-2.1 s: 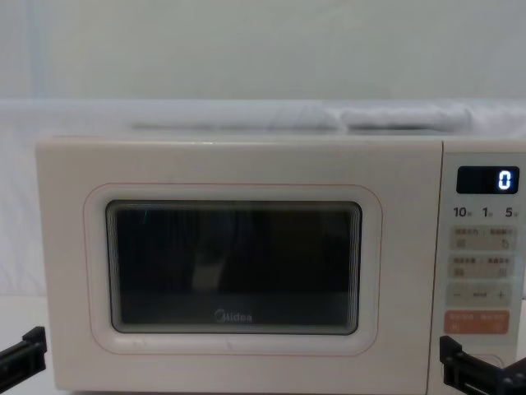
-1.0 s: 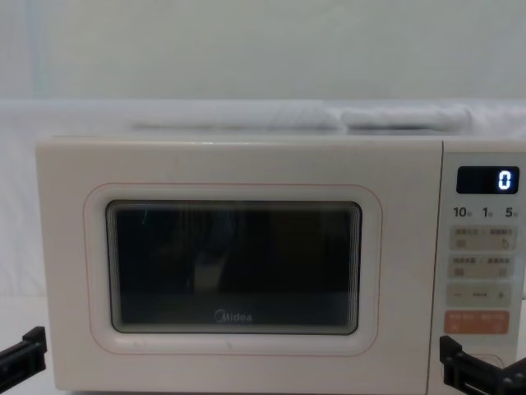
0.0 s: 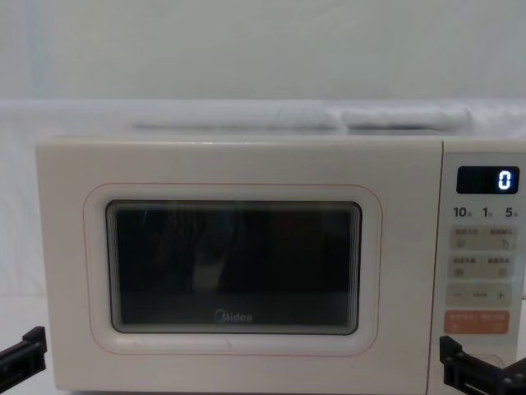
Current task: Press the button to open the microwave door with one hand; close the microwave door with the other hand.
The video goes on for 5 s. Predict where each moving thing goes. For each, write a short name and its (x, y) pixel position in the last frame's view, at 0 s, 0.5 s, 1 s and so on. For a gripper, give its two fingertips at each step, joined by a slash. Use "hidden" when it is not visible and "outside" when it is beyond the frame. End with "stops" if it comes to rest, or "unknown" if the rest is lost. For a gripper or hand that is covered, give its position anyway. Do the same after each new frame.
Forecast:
right gripper: (447, 346)/(524, 330) (449, 345)/(524, 330) (463, 342)/(515, 331) (487, 339)/(501, 337) (492, 339)/(500, 338) (492, 339)/(500, 338) (484, 344)/(492, 343) (481, 363)/(488, 362) (471, 376)/(478, 375) (466, 374)/(474, 373) (471, 374)/(479, 373)

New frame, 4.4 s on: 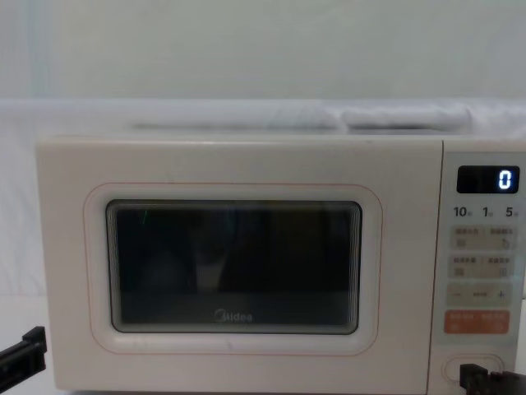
cream microwave door with window: (239, 265) (239, 265) (239, 265) (239, 265) (239, 265) (239, 267) (213, 276) (141, 283) (78, 284) (53, 285) (53, 285)
right gripper: (465, 374)/(473, 374) (470, 374)/(478, 373) (476, 373)/(483, 372) (473, 371)/(481, 371) (465, 369)/(472, 368) (459, 366)/(467, 365) (455, 364)/(462, 363) (459, 362)/(466, 361) (475, 359)/(482, 358) (489, 308)/(496, 307) outside

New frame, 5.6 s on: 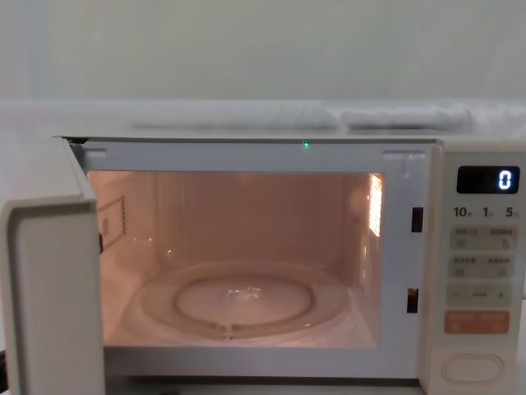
left gripper: (39, 336)/(42, 339) (39, 336)/(42, 339) (39, 336)/(42, 339) (39, 336)/(42, 339) (39, 336)/(42, 339) (39, 336)/(42, 339) (35, 333)/(38, 336) (13, 334)/(16, 337) outside outside outside

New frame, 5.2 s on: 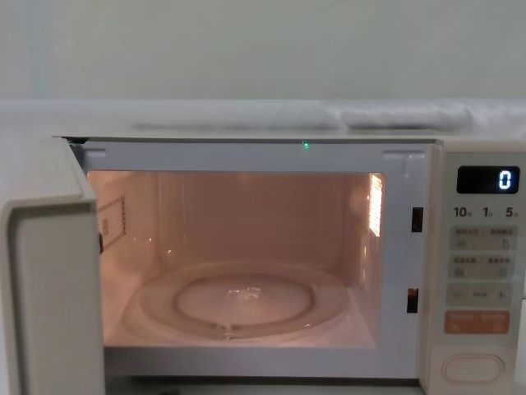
cream microwave door with window: (53, 285) (53, 285) (53, 285) (53, 285) (53, 285) (53, 285) (53, 285) (70, 284) (158, 283) (219, 281) (237, 278)
left gripper: outside outside outside outside outside outside outside (14, 270)/(17, 274) (86, 243)/(92, 247) (204, 230)/(211, 234) (305, 213)/(312, 217)

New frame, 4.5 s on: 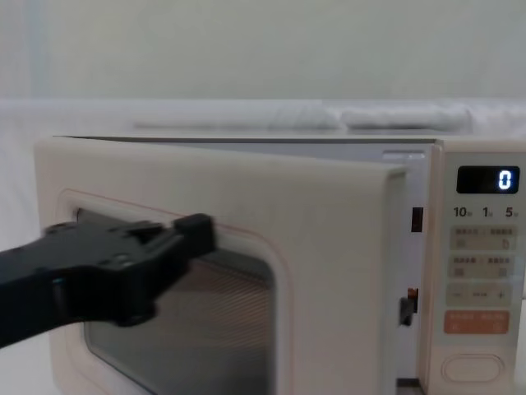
cream microwave door with window: (219, 281) (237, 278) (245, 276) (249, 274) (251, 272) (247, 267) (244, 266) (241, 265) stops
left gripper: (204, 230)/(211, 234) (305, 213)/(312, 217) (369, 195)/(376, 199) (384, 176)/(390, 180) (386, 193)/(392, 197) (386, 193)/(392, 197) (392, 188)/(398, 192) (398, 182)/(404, 186) (404, 176)/(410, 180) (410, 185)/(415, 189) (346, 201)/(352, 205)

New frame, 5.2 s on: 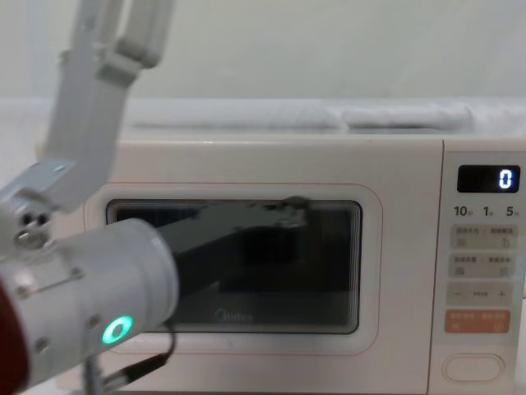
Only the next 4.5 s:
left gripper: (300, 208)/(307, 212) (138, 224)/(146, 227) (23, 249)/(30, 253) outside outside outside outside (3, 319)/(6, 323) (18, 320)/(22, 324) (22, 321)/(26, 324)

